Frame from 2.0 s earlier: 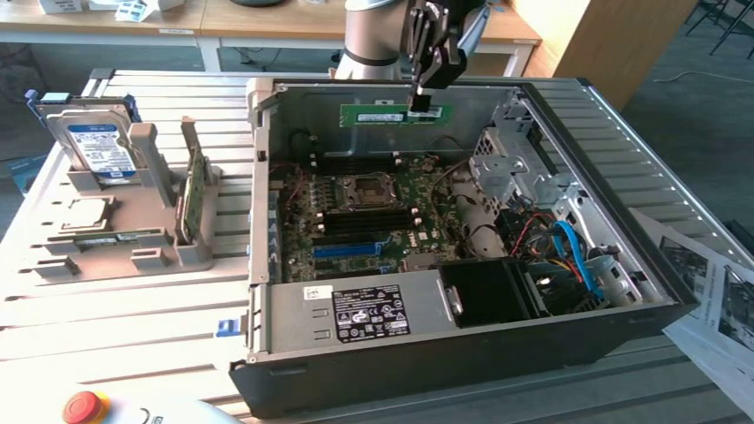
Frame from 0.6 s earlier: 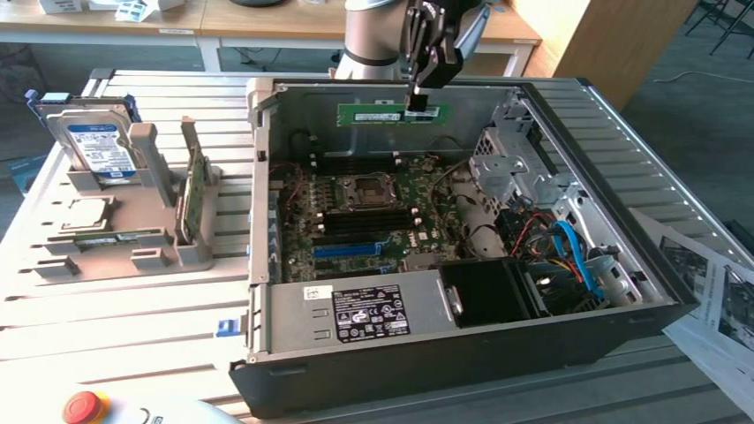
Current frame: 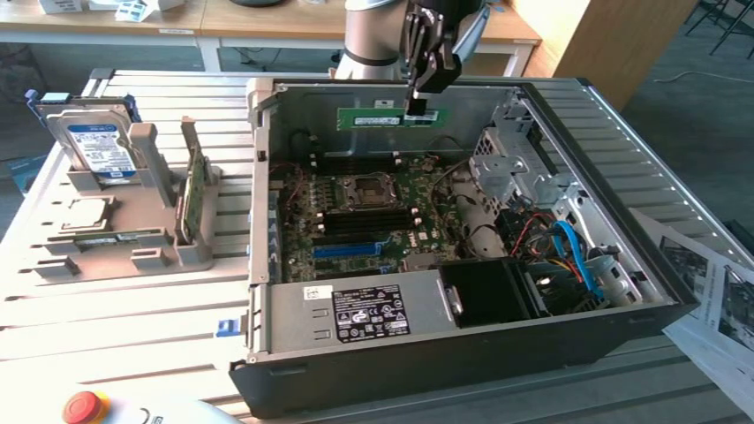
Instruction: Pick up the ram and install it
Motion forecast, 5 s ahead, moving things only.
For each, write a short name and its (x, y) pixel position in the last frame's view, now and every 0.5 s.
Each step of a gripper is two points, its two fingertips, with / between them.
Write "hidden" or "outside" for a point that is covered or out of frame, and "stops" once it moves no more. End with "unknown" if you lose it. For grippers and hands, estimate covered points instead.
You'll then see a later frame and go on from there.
green RAM stick: (392, 119) (391, 122) (389, 127) (389, 130) (388, 130) (388, 130) (388, 130) (387, 133) (386, 136) (385, 140) (383, 144)
gripper: (412, 112)/(412, 113) (410, 117)/(410, 118) (409, 121)/(409, 122) (408, 123)/(408, 124) (408, 124)/(408, 125) (407, 124)/(408, 125) (407, 124)/(408, 125) (407, 126)/(407, 127) (405, 130)/(406, 131) (404, 134)/(404, 134) (403, 138)/(403, 138)

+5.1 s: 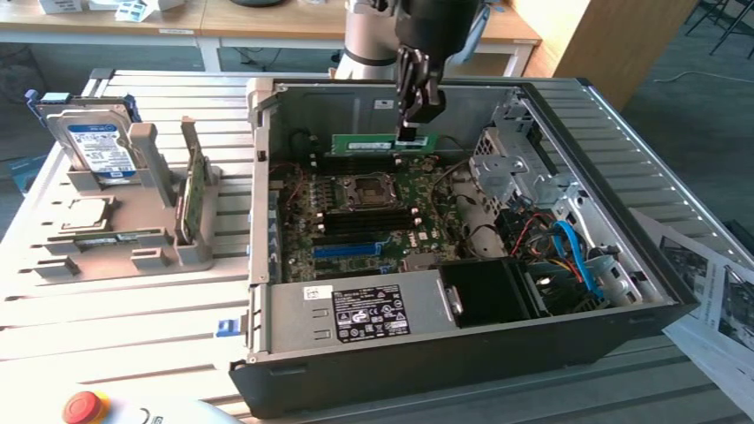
green RAM stick: (383, 145) (382, 147) (381, 151) (379, 154) (379, 159) (377, 164) (375, 168) (374, 171) (372, 174) (371, 178) (369, 181)
gripper: (403, 138)/(403, 139) (401, 142)/(401, 143) (400, 145)/(400, 146) (398, 149)/(398, 150) (397, 153)/(397, 154) (395, 159)/(395, 160) (393, 163)/(393, 164) (391, 167)/(391, 168) (389, 170)/(389, 171) (387, 174)/(387, 175) (385, 177)/(386, 178)

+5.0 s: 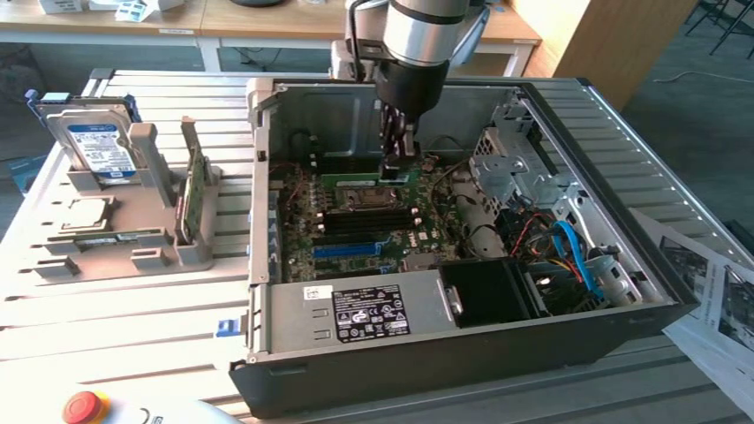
green RAM stick: (369, 181) (368, 184) (368, 186) (368, 187) (370, 187) (374, 188) (376, 189) (377, 190) stops

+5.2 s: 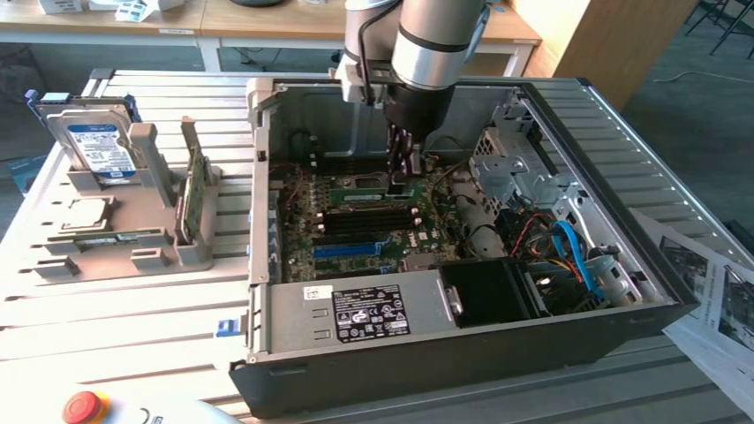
green RAM stick: (376, 196) (376, 198) (376, 200) (377, 202) (377, 204) (376, 204) (375, 205) (374, 205) stops

